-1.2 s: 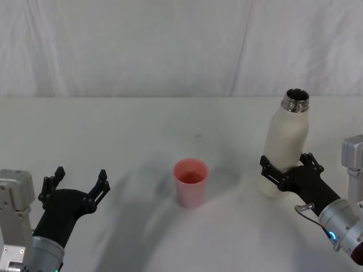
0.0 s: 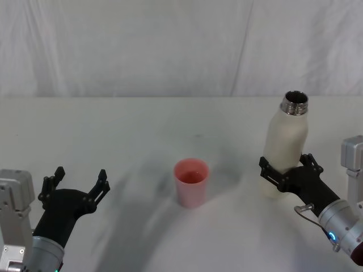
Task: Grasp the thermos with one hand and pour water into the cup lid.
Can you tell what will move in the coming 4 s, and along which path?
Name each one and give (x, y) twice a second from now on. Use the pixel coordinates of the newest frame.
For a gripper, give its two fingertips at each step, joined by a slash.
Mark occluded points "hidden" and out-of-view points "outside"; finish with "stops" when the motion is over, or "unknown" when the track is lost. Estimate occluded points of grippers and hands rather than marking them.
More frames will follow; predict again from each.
robot's right gripper: (262, 156)/(293, 149) (262, 156)/(293, 149) (263, 161)/(293, 154) (265, 168)/(294, 161) (269, 173)/(300, 166) (285, 174)/(318, 167) (284, 174)/(319, 165) (275, 175)/(311, 165) (275, 174)/(311, 164)

